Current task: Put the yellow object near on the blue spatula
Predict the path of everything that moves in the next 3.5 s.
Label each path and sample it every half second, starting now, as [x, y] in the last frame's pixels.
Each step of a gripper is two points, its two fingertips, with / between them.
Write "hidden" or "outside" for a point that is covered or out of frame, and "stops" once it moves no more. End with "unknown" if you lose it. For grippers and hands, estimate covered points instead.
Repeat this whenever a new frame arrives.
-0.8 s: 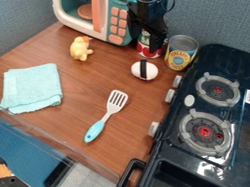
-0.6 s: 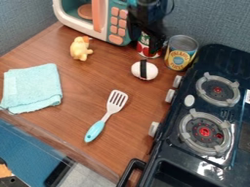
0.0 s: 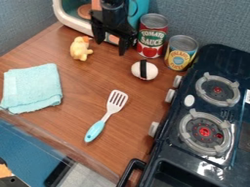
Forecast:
yellow plush duck: [80, 48] [81, 49] [81, 49] [82, 50] [83, 50] [87, 48] [83, 71] [85, 82]
black robot gripper: [99, 44]/[121, 55] [77, 45]/[101, 54] [74, 51]/[96, 57] [72, 56]/[90, 58] [75, 54]/[89, 54] [77, 52]/[93, 52] [72, 71]/[88, 76] [74, 82]/[89, 86]

